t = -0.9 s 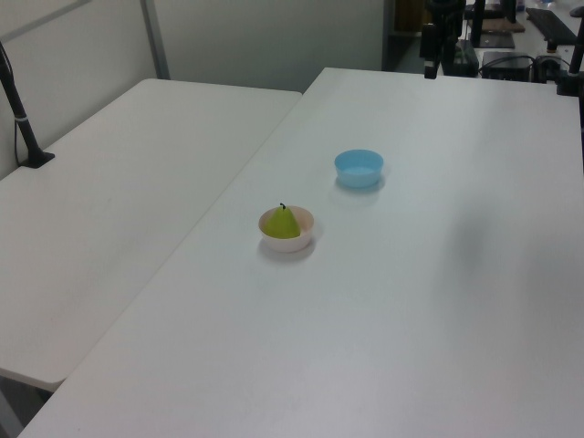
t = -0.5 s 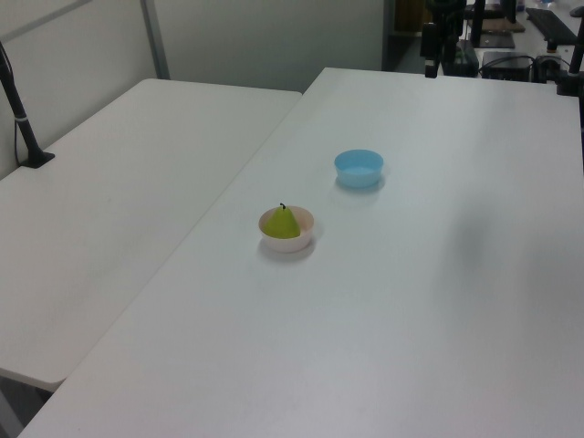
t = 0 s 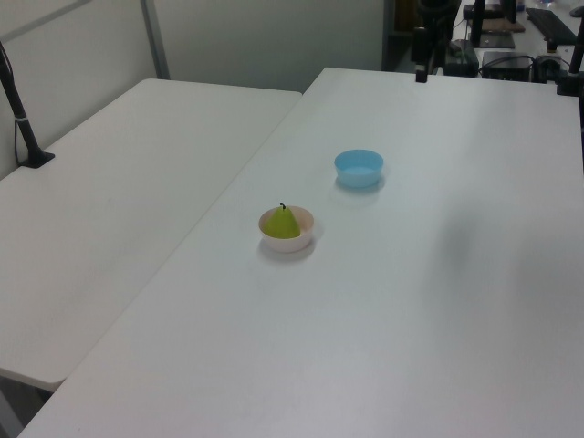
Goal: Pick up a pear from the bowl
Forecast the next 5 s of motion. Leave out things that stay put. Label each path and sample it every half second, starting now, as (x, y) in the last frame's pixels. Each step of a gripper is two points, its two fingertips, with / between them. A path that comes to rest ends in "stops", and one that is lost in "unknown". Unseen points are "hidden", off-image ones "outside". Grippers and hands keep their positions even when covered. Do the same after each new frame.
green pear: (282, 225) (282, 225) (282, 225) (282, 225) (282, 225) (280, 221) (287, 196) (349, 169) (389, 177) (396, 193) (399, 196)
gripper: (439, 67)/(422, 82) (364, 103)/(345, 115) (305, 169)/(283, 182) (298, 198)/(277, 215) (297, 217)/(280, 235) (292, 223)/(279, 240) (287, 188)/(274, 204) (353, 163)/(349, 179) (398, 171)/(397, 186) (402, 192)/(403, 209) (403, 148)/(401, 169)

